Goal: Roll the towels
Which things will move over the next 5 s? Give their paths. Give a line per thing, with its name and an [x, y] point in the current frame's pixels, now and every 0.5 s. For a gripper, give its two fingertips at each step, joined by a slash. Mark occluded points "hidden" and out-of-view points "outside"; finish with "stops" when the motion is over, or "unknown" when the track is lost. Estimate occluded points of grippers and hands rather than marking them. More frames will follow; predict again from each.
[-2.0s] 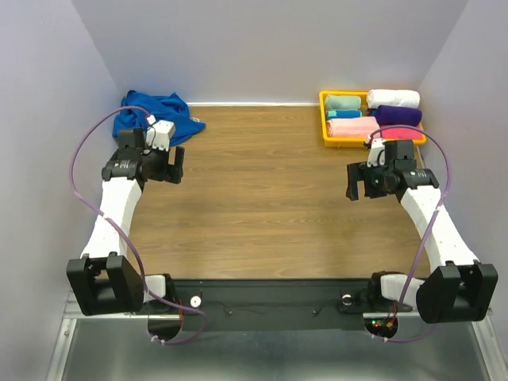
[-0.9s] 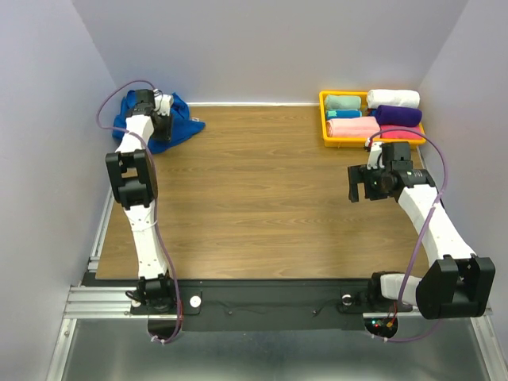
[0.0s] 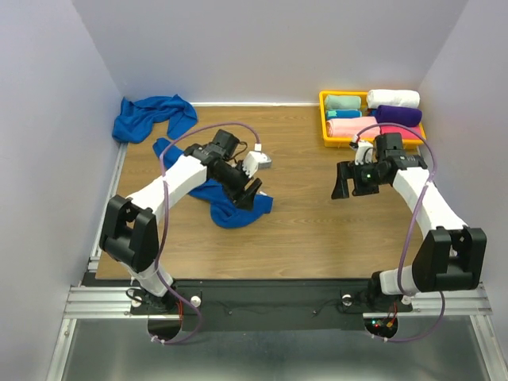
blue towel with white tag: [213, 190] [213, 190] [213, 190] [217, 185] [229, 172] [254, 175] [260, 178] [260, 185] [257, 201] [251, 182] [264, 186]
robot's left gripper: [245, 197]/[252, 209] [184, 149]/[197, 155] [144, 159]/[159, 160] [144, 162]/[159, 163] [143, 160]/[157, 162] [158, 161]/[168, 166] [199, 168]/[206, 176] [216, 179]/[217, 180] [204, 183]/[204, 183] [215, 143]/[218, 145] [196, 147]/[203, 161]
robot's right gripper: [332, 196]/[351, 194] [294, 192]/[304, 186] [231, 198]/[240, 187] [236, 195]/[236, 195] [286, 157]/[286, 157] [329, 183]/[329, 183] [327, 182]/[327, 182] [328, 182]/[328, 182] [338, 189]/[338, 189] [336, 192]/[336, 192] [333, 194]/[333, 194]

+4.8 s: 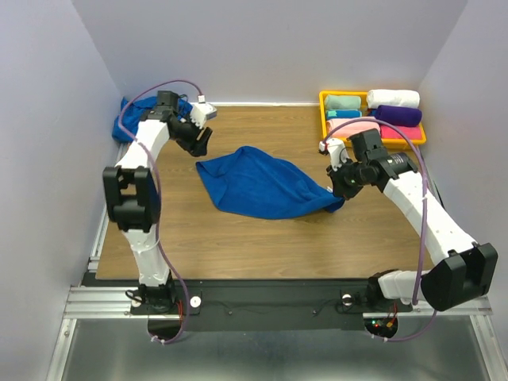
blue towel with white tag: [264, 186] [264, 186] [264, 187] [264, 187] [264, 187] [264, 186] [270, 175] [277, 156] [266, 172] [264, 199] [264, 198]
robot's left gripper: [198, 144]/[208, 154] [219, 163]/[216, 178] [232, 174]/[226, 182] [229, 180]/[224, 187] [231, 178]/[225, 186] [230, 183]/[230, 183] [222, 144]/[222, 144] [175, 109]/[175, 109] [170, 144]/[170, 144] [167, 157]/[167, 157] [178, 155]/[178, 155]
robot's right gripper: [334, 193]/[334, 193] [332, 194]/[332, 194] [332, 195]/[332, 195] [334, 194]/[334, 194] [334, 196]/[334, 196] [334, 196]/[334, 196] [351, 182]/[351, 182] [381, 132]/[381, 132] [393, 143]/[393, 143] [377, 163]/[377, 163] [352, 165]/[352, 165]

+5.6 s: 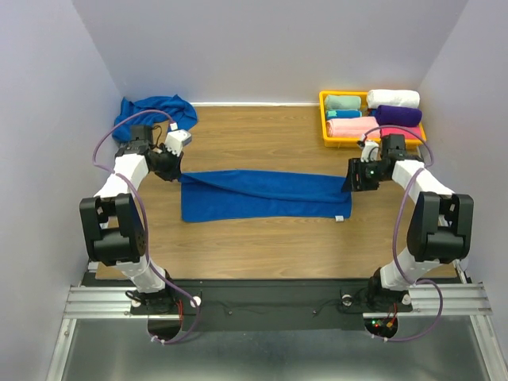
robot's left gripper: [181, 175]/[181, 175] [180, 176]/[180, 176] [181, 178]/[181, 178] [181, 174]/[181, 174] [179, 148]/[179, 148] [180, 189]/[180, 189] [182, 200]/[182, 200] [183, 191]/[183, 191] [186, 207]/[186, 207] [188, 216]/[188, 216] [188, 216]/[188, 216]
robot's right gripper: [342, 190]/[352, 189] [341, 176]/[347, 173] [337, 195]/[343, 191] [341, 188]/[341, 188] [352, 151]/[352, 151] [355, 186]/[355, 186] [353, 196]/[353, 196] [354, 188]/[354, 188] [350, 202]/[350, 202] [344, 215]/[344, 215] [346, 218]/[346, 218]

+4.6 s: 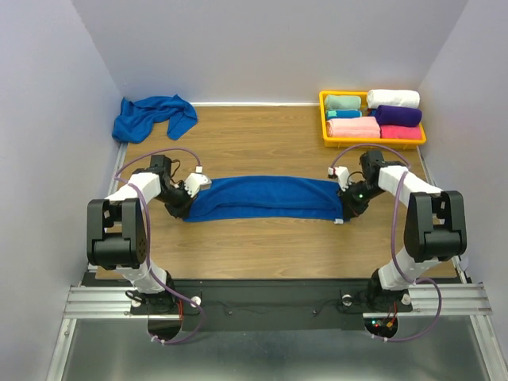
robot's left gripper: [188, 216]/[188, 216] [187, 216]/[187, 216] [187, 216]/[187, 216] [185, 214]/[185, 214] [182, 213]/[182, 213] [182, 211]/[182, 211] [182, 208]/[182, 208] [176, 206]/[176, 206] [176, 214]/[176, 214] [170, 185]/[177, 196] [174, 172]/[184, 178]
robot's right gripper: [343, 218]/[343, 218] [346, 218]/[346, 218] [352, 216]/[352, 216] [357, 212]/[357, 212] [355, 203]/[355, 203] [353, 213]/[353, 213] [353, 216]/[353, 216] [355, 209]/[355, 209] [354, 211]/[354, 211] [350, 186]/[358, 179] [343, 180]/[352, 179]

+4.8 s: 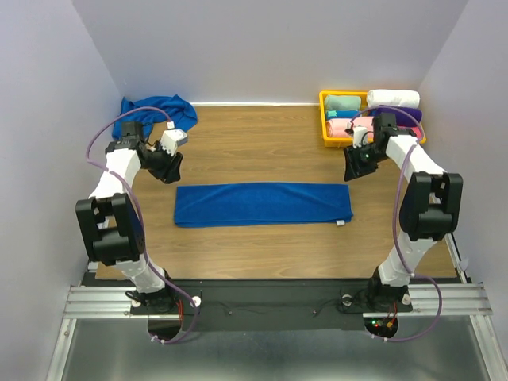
blue towel with white tag: [263, 204] [263, 204] [263, 204] [263, 204] [263, 204] [263, 204] [263, 204] [262, 202] [264, 196] stops
robot's left gripper: [172, 171]/[180, 178] [176, 177]/[186, 182] [177, 181]/[185, 185] [178, 185]/[184, 187] [179, 186]/[183, 188] [179, 187]/[183, 189] [182, 189]/[182, 189] [177, 183]/[177, 183] [175, 165]/[181, 167] [190, 160]/[194, 165] [198, 199]/[200, 202]
robot's right gripper: [345, 179]/[352, 177] [342, 184]/[351, 183] [341, 189]/[348, 189] [341, 190]/[347, 190] [343, 187]/[351, 186] [342, 185]/[348, 184] [345, 186]/[345, 186] [350, 186]/[350, 186] [347, 182]/[354, 181] [348, 167]/[352, 166] [336, 202]/[339, 201]

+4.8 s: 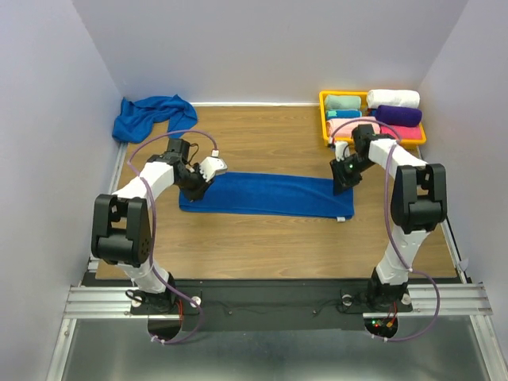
blue towel with white tag: [265, 194] [263, 193] [262, 192] [265, 195] [256, 195] [250, 195] stops
robot's left gripper: [201, 195]/[203, 198] [198, 183]/[200, 185] [205, 146]/[211, 149] [226, 163]/[230, 165] [229, 158]/[232, 158] [225, 142]/[241, 149] [187, 102]/[213, 124] [202, 158]/[217, 182] [235, 236]/[232, 256] [258, 269]/[256, 278] [260, 262]/[258, 272]
robot's right gripper: [334, 194]/[337, 193] [330, 215]/[332, 214] [300, 232]/[303, 229] [305, 221]/[308, 218] [291, 231]/[294, 229] [263, 238]/[268, 235] [272, 250]/[275, 246] [274, 265]/[277, 263] [267, 235]/[274, 228] [292, 203]/[304, 201] [294, 202]/[307, 201]

